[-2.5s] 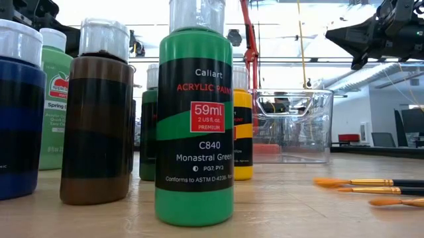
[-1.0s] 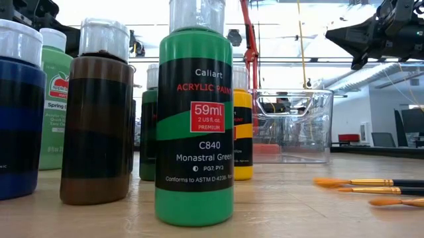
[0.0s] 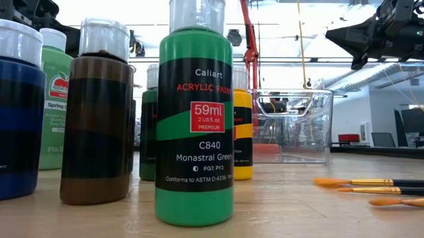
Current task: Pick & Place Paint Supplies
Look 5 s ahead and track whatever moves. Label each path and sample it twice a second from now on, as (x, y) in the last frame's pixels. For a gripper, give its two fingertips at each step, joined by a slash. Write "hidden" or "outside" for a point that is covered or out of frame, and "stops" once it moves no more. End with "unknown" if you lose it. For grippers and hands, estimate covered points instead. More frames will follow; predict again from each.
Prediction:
robot's right gripper: (326, 37)/(326, 37) (327, 37)/(326, 37) (327, 36)/(327, 36) (326, 39)/(326, 39) (326, 38)/(326, 38) (326, 35)/(326, 35) (326, 35)/(326, 35) (326, 27)/(325, 29) outside/(311, 2) outside outside

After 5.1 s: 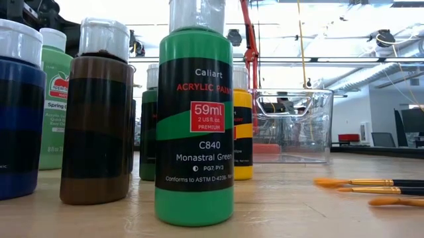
round paintbrush with black handle: (405, 202) (405, 202) (405, 202) (405, 202) hidden hidden (261, 16) hidden hidden hidden hidden
flat paintbrush with gold ferrule: (395, 190) (395, 190) (395, 190) (390, 188) (382, 184) stops
robot's left gripper: (109, 37)/(108, 36) (109, 36)/(108, 35) (109, 37)/(108, 36) (109, 36)/(108, 35) (109, 37)/(108, 36) (109, 37)/(108, 36) (109, 41)/(108, 39) (110, 50)/(109, 49) (111, 52)/(110, 51) (111, 53)/(110, 52) (112, 55)/(112, 54)
robot's right gripper: outside outside outside outside outside (380, 68)/(380, 68) (248, 36)/(248, 36) (230, 31)/(230, 31) (214, 47)/(214, 47) (214, 60)/(214, 60) (215, 69)/(215, 69)

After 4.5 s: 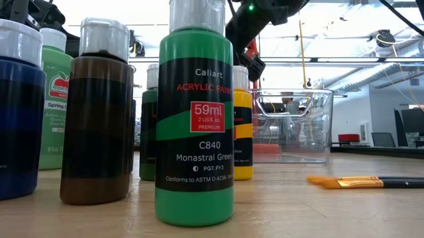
robot's right gripper: (214, 60)/(214, 60) (215, 69)/(215, 69) (214, 71)/(211, 68) outside outside outside outside outside outside outside outside

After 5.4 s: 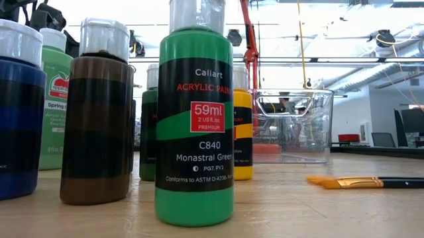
robot's left gripper: (114, 60)/(114, 59) (114, 62)/(114, 61) (114, 68)/(114, 68) (114, 72)/(114, 71) (113, 76)/(113, 76) (113, 77)/(113, 77) (113, 77)/(113, 77) (113, 77)/(113, 77) (113, 77)/(113, 77) (113, 77)/(113, 77) (114, 74)/(113, 73)
robot's right gripper: outside (384, 38)/(384, 39) (230, 26)/(230, 26) (213, 22)/(213, 22) (209, 45)/(209, 45) (205, 47)/(205, 47) (207, 65)/(207, 65) (203, 78)/(203, 78) (202, 78)/(199, 75) outside outside

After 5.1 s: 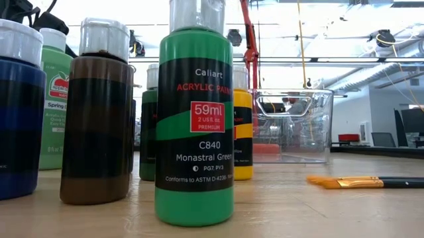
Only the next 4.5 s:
robot's left gripper: (114, 74)/(113, 73) (114, 70)/(114, 70) (115, 77)/(114, 77) (118, 75)/(118, 74) (118, 74)/(118, 73) (119, 74)/(118, 74) (119, 63)/(119, 63) stops
robot's right gripper: outside outside (342, 33)/(341, 33) (337, 72)/(336, 72) (339, 76)/(338, 77) (381, 46)/(378, 47) outside outside outside outside

